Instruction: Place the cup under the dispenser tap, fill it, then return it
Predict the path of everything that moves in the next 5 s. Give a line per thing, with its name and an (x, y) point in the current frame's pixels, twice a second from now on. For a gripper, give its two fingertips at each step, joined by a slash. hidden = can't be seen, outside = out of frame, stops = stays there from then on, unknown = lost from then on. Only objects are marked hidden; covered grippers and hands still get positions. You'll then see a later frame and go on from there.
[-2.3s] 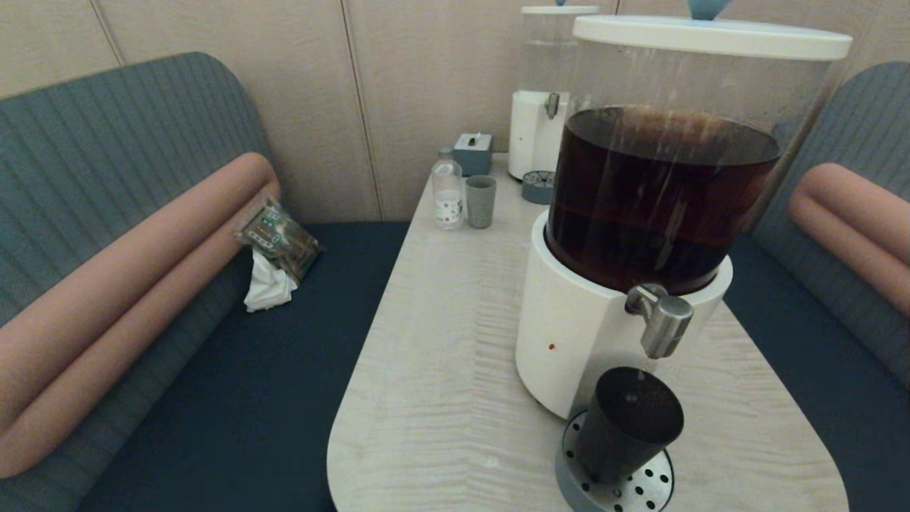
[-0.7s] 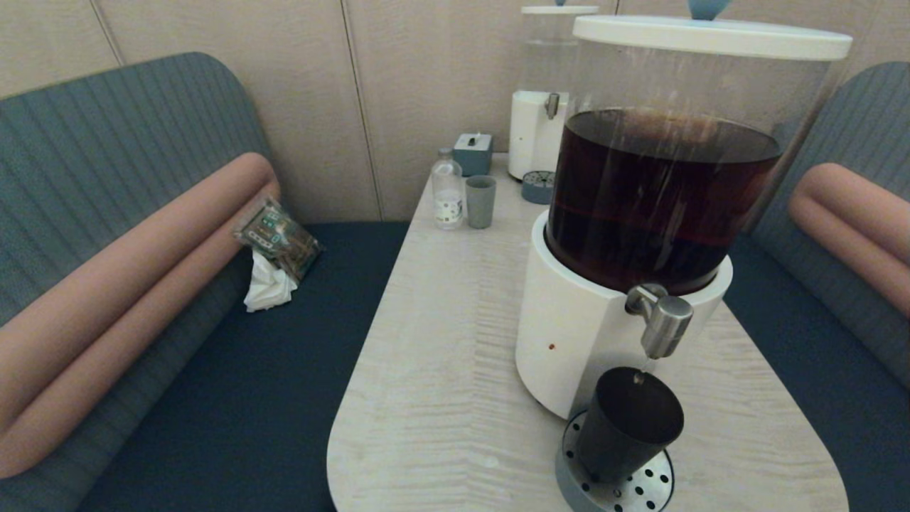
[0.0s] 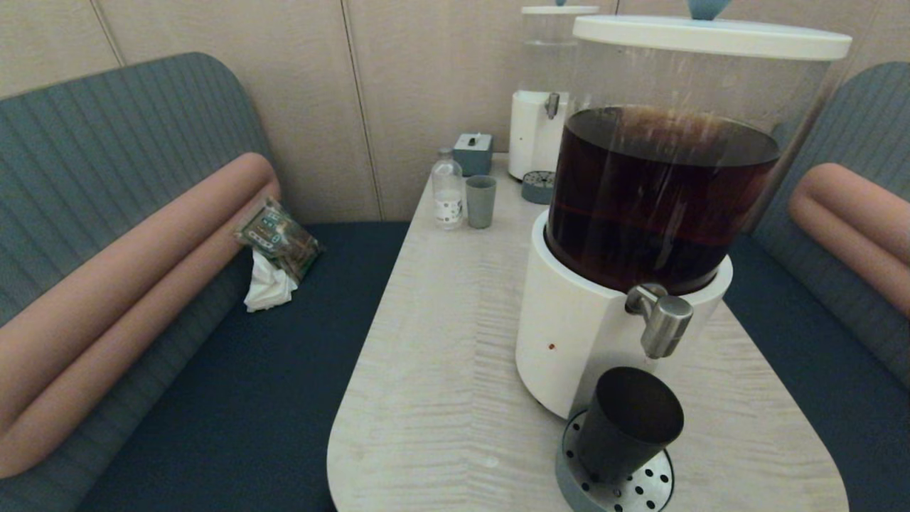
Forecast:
robot's left gripper: outside outside (89, 288)/(90, 289) (122, 217)/(123, 217) (162, 215)/(162, 215) (238, 309)/(238, 311) (356, 339)/(357, 341) (482, 287)/(483, 289) (566, 288)/(567, 290) (595, 296)/(596, 298) (615, 291)/(616, 293)

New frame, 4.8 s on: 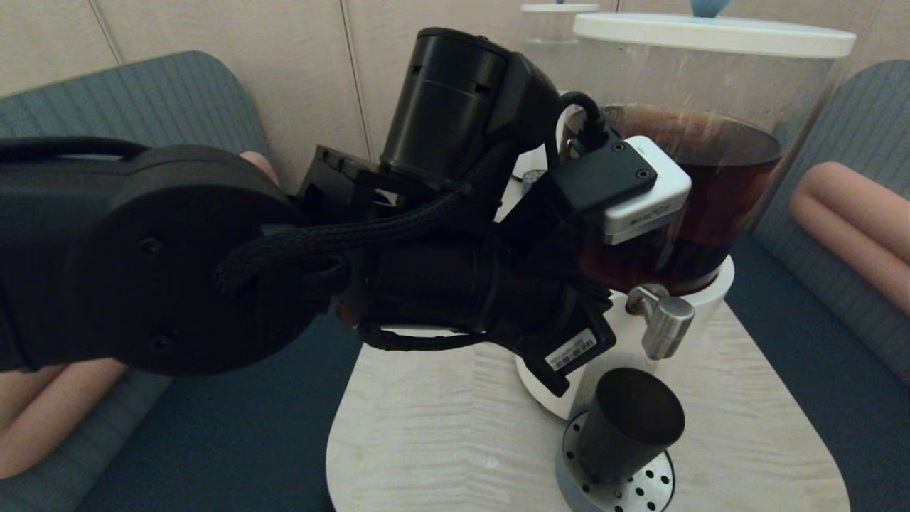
metal dispenser tap: (661, 319) (661, 319) (661, 319) (664, 320) (670, 321) (676, 323) stops
robot's left gripper: (608, 290)/(609, 292) (622, 295)/(623, 296) (635, 287)/(637, 288) (659, 282)/(660, 284) (677, 279)/(679, 281) (684, 281)/(685, 283) (667, 302)/(668, 304) (617, 316)/(619, 318) (511, 265)/(513, 266) (330, 284)/(331, 285) (327, 316)/(329, 321)

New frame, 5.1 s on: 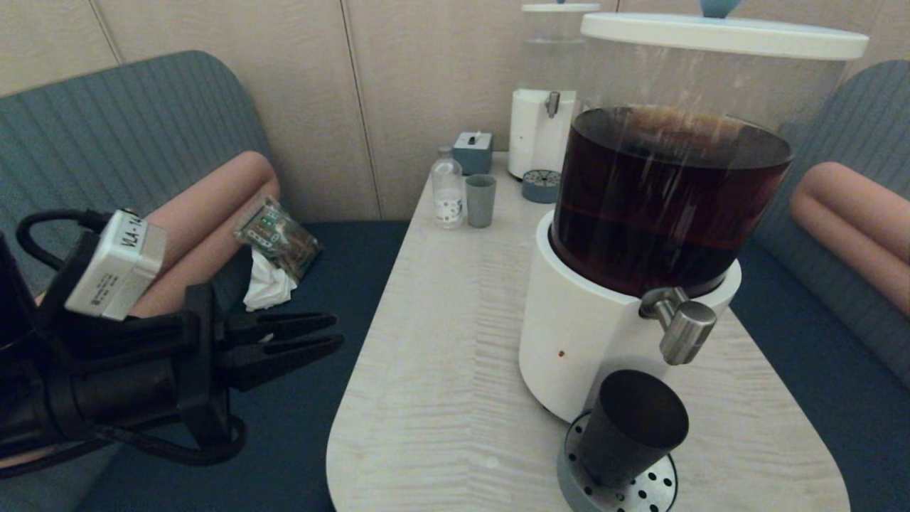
robot's left gripper: (332, 315)/(337, 330) (373, 309)/(393, 368) (471, 358)/(492, 451) (524, 388)/(550, 491) (543, 388)/(574, 486) (562, 397)/(599, 495) (573, 387)/(614, 480) (580, 386)/(624, 475) (593, 385)/(637, 473) (602, 386)/(646, 474) (609, 386)/(655, 475)

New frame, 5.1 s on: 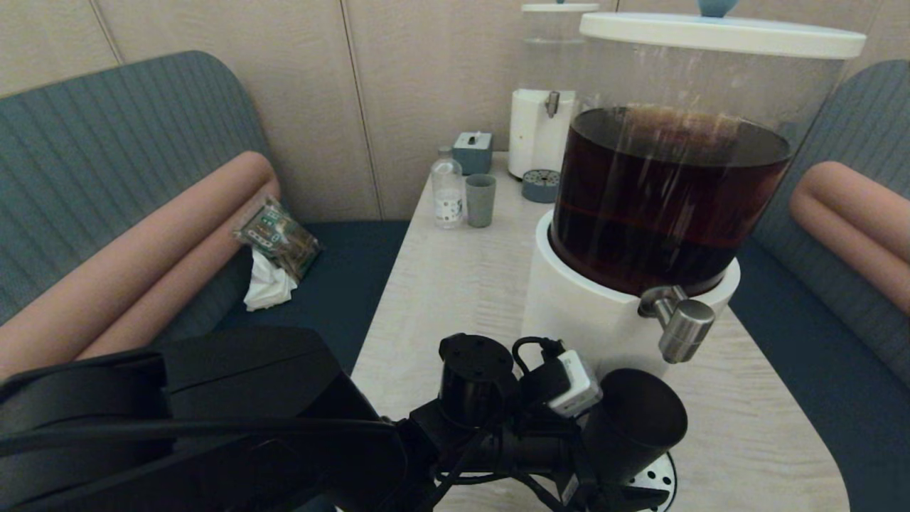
black cup: (633, 428) (633, 428) (634, 429) (629, 429) (596, 411) (514, 357) (433, 303) (413, 290) (433, 304) (438, 307) (438, 309)
robot's left gripper: (610, 387)/(656, 475) (614, 387)/(660, 474) (622, 404)/(650, 458) (623, 406)/(651, 459) (590, 404)/(623, 457) (506, 368)/(547, 405) (413, 296)/(448, 313) (419, 277)/(448, 289) (432, 299)/(459, 310) (434, 309)/(460, 320) (429, 311)/(465, 326)

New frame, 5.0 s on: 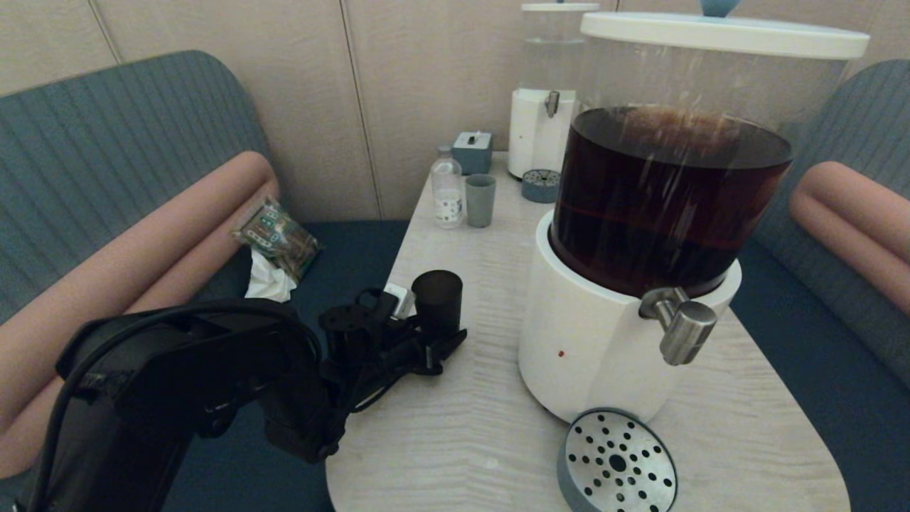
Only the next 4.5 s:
robot's left gripper: (429, 311)/(465, 326) (421, 310)/(463, 329) (397, 329)/(445, 354) (368, 319)/(416, 351) (324, 310)/(325, 311) (137, 251)/(138, 252) outside outside outside outside

